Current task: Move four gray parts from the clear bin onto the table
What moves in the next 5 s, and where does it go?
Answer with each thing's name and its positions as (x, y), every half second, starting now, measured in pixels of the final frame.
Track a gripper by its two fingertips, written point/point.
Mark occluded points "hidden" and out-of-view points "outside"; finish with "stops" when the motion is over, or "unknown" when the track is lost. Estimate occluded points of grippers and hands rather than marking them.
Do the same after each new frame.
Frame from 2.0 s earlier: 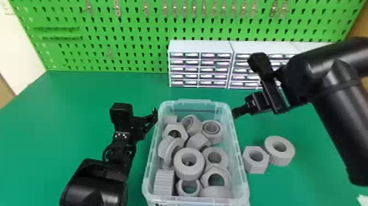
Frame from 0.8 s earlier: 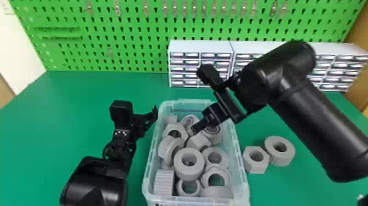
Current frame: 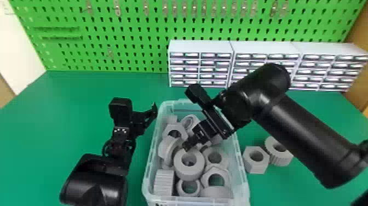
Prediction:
gray ribbed ring: (189, 163) (189, 163) (189, 163) (189, 163) (188, 162) (188, 160) (191, 150) (194, 140) (202, 130) (213, 120) (224, 110)
robot's right gripper: (184, 147)/(196, 140) (183, 152)/(195, 144) (184, 156)/(196, 149) (185, 157)/(196, 150) (189, 156)/(194, 153) (190, 154)/(195, 152) (194, 146)/(199, 143) (197, 136)/(202, 133) (204, 125)/(209, 123) (215, 114)/(220, 112) (229, 106)/(235, 105)

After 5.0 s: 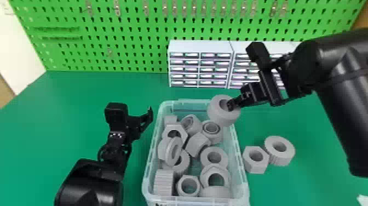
gray ribbed ring: (224, 110) (235, 108) (244, 108) (250, 109) (253, 112) (253, 117) (250, 125) (249, 131) (250, 134) (251, 137) (249, 137)
robot's right gripper: (229, 106)/(235, 105) (240, 105)/(246, 104) (252, 103)/(258, 103) (256, 106)/(262, 106) (258, 110)/(264, 110) (259, 115)/(264, 116) (255, 123)/(260, 123) (254, 129)/(259, 130) (256, 133)/(261, 134) (256, 136)/(262, 136) (251, 135)/(266, 136)

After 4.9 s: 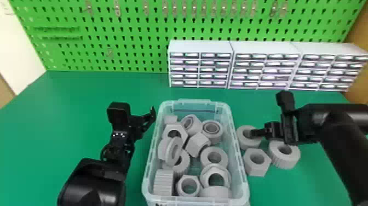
robot's right gripper: (252, 135)/(266, 136) (251, 134)/(266, 136) (248, 118)/(263, 119) (243, 100)/(259, 99) (228, 89)/(243, 86) (212, 90)/(228, 86) (202, 100)/(218, 94) (198, 108)/(213, 101) (198, 114)/(212, 107) (197, 121)/(212, 115) (196, 130)/(210, 123)

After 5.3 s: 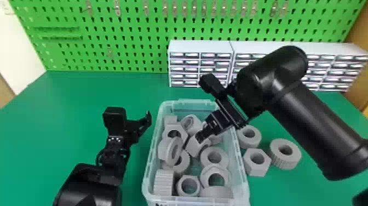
gray ribbed ring: (215, 159) (215, 159) (215, 159) (215, 159) (215, 159) (215, 159) (214, 158) (214, 157) (213, 154) (211, 145) (211, 134)
gray hex nut: (198, 145) (198, 145) (198, 145) (198, 145) (198, 145) (198, 145) (198, 145) (198, 144) (197, 143) (195, 140) (195, 136)
robot's right gripper: (198, 140)/(211, 132) (199, 150)/(213, 142) (204, 152)/(217, 144) (199, 154)/(214, 146) (195, 161)/(210, 152) (196, 163)/(210, 154) (196, 166)/(210, 158) (201, 165)/(205, 162) (202, 162)/(206, 160) (201, 151)/(205, 148) (198, 137)/(203, 134)

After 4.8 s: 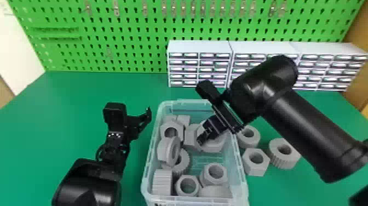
gray ribbed ring: (211, 138) (210, 128) (213, 122) (219, 117) (229, 114) (237, 113) (249, 109) (259, 107) (267, 108) (271, 121) (276, 130)
gray hex nut: (194, 138) (197, 134) (200, 148) (201, 153) stops
robot's right gripper: (199, 142)/(203, 139) (198, 131)/(203, 128) (200, 123)/(205, 121) (206, 119)/(210, 117) (216, 116)/(221, 114) (224, 114)/(229, 112) (235, 110)/(241, 109) (248, 105)/(254, 104) (253, 109)/(259, 108) (256, 123)/(262, 122) (261, 132)/(267, 131)

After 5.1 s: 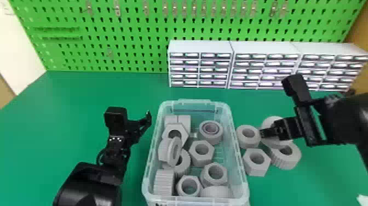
gray ribbed ring: (277, 132) (283, 142) (287, 154) (285, 164) (286, 172) (290, 180) (290, 185) stops
robot's left gripper: (122, 109)/(149, 112) (118, 110)/(146, 111) (117, 110)/(144, 111) (113, 111)/(141, 112) (113, 111)/(141, 111) (113, 111)/(141, 111) stops
robot's right gripper: (262, 133)/(268, 132) (269, 142)/(275, 141) (273, 154)/(279, 153) (272, 164)/(278, 163) (270, 173)/(275, 172) (276, 183)/(282, 181) (276, 186)/(282, 185) (268, 184)/(285, 181) (266, 181)/(286, 177) (261, 165)/(280, 160) (263, 149)/(283, 145)

